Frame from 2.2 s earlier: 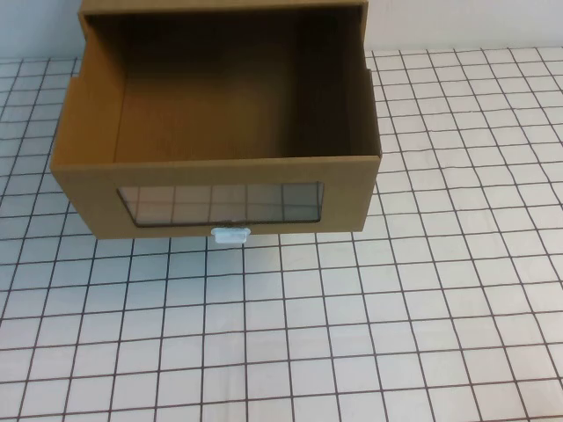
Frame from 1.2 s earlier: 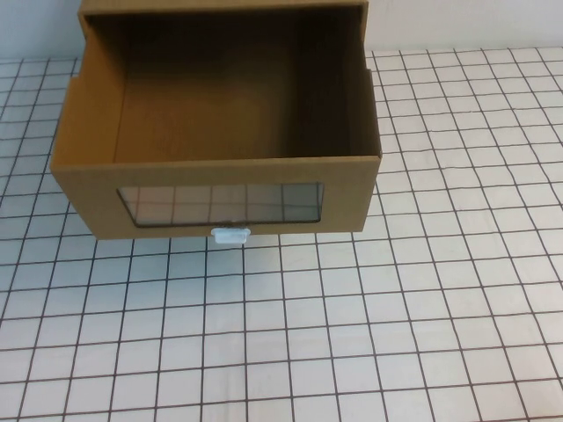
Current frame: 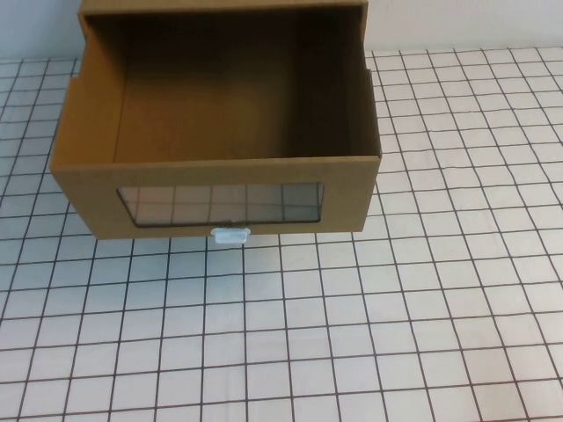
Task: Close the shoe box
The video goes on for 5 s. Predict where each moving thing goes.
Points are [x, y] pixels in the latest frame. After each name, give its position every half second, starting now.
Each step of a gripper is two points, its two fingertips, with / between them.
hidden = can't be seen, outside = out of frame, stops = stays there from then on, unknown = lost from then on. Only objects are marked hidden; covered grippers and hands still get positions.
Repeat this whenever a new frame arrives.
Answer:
brown cardboard shoe box drawer with window: [218, 126] [218, 126] [218, 126] [218, 126] [218, 126] [218, 126] [221, 124] [225, 115] [228, 99] [231, 82] [230, 78]
robot's right gripper: outside outside outside outside outside [353, 251]/[353, 251] [200, 265]/[200, 265] [170, 204]/[170, 204] [205, 135]/[205, 135] [202, 130]/[202, 130] [154, 56]/[154, 56]

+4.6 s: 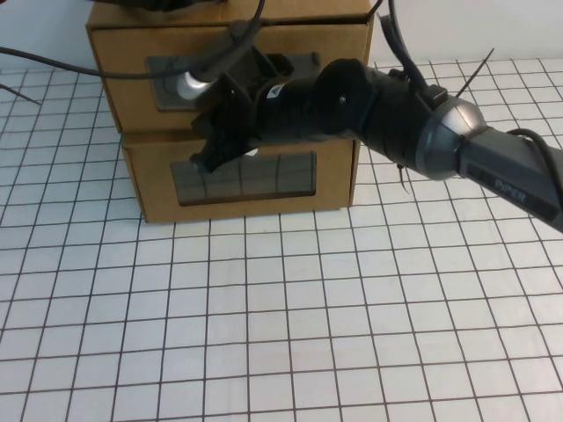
brown cardboard shoe box drawer with window: [231, 78] [230, 78] [229, 78] [230, 74] [227, 62] stops
robot's right gripper: [202, 125]/[202, 125] [149, 42]/[149, 41] [224, 45]/[224, 45] [245, 50]/[245, 50] outside outside outside outside outside [561, 370]/[561, 370] [547, 371]/[547, 371]

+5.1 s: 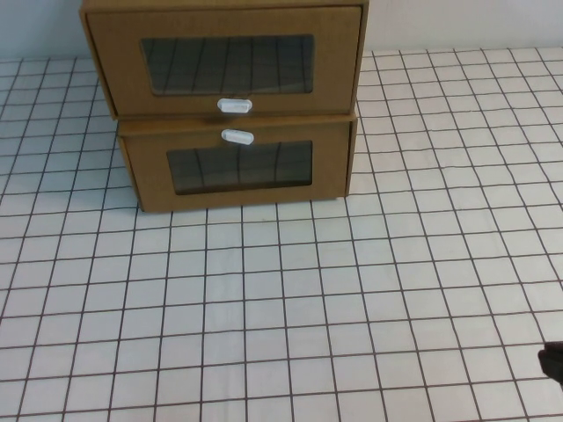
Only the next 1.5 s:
robot's right gripper: [555, 370]/[555, 370] outside outside outside

